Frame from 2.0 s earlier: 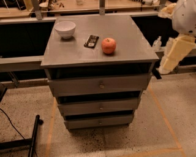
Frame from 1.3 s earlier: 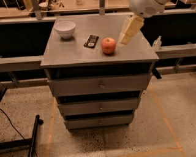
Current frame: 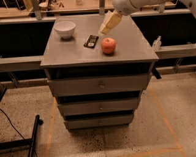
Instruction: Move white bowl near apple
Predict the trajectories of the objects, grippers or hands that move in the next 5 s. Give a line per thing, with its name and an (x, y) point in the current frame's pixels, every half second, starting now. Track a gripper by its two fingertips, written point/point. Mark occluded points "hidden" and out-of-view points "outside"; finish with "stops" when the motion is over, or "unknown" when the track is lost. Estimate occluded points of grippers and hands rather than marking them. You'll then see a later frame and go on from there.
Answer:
robot gripper: (101, 35)/(104, 0) (95, 33)/(101, 0) (90, 32)/(98, 0) (87, 30)/(98, 1) (88, 26)/(107, 4) (88, 27)/(107, 4) (83, 28)/(103, 5) (79, 31)/(98, 6) (78, 33)/(95, 7) (76, 34)/(92, 7) (75, 38)/(86, 7)

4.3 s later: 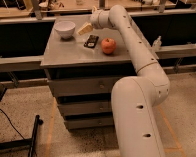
robot gripper: (77, 33)/(93, 6) (75, 37)/(88, 7) (75, 37)/(86, 6) (75, 35)/(86, 2) (74, 33)/(85, 0) (74, 33)/(84, 0) (75, 32)/(86, 0) (76, 32)/(85, 0) (77, 32)/(86, 0) (78, 32)/(85, 0) (78, 32)/(82, 0)

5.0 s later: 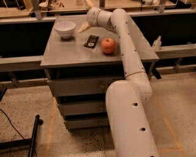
robot gripper: (78, 32)/(82, 0) (78, 33)/(79, 0) (78, 33)/(76, 0) (78, 33)/(73, 0) (78, 32)/(70, 0) (80, 32)/(72, 0) (81, 32)/(72, 0) (78, 35)/(66, 0) (76, 35)/(63, 3) (73, 34)/(62, 8) (69, 30)/(63, 17)

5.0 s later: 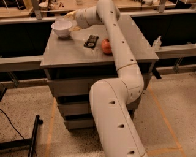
robot gripper: (69, 30)/(63, 17) (70, 32)/(63, 18) (71, 34)/(63, 17) (74, 33)/(66, 17) (75, 31)/(66, 16) (75, 30)/(67, 15) (74, 28)/(66, 15) (73, 30)/(65, 16) (72, 32)/(64, 18) (71, 33)/(65, 21) (69, 32)/(67, 28)

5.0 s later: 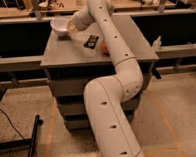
robot gripper: (69, 32)/(67, 28) (70, 31)/(68, 27) (71, 31)/(69, 26) (73, 31)/(68, 20) (79, 36)/(65, 6) (78, 35)/(64, 2) (74, 32)/(61, 3) (69, 25)/(63, 11) (67, 22)/(64, 14) (67, 22)/(64, 15) (67, 24)/(64, 14)

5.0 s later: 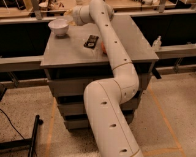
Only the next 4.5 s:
white bowl: (59, 27) (59, 27) (60, 27) (62, 26) (64, 25) (66, 25) (66, 25) (62, 25) (59, 26) (55, 27)
robot gripper: (67, 24)/(64, 14) (65, 25)/(63, 16) (66, 28)/(63, 18) (67, 31)/(64, 20) (69, 34)/(66, 21) (69, 36)/(64, 22) (68, 37)/(63, 23) (66, 33)/(64, 29) (66, 33)/(65, 29) (72, 32)/(71, 28)

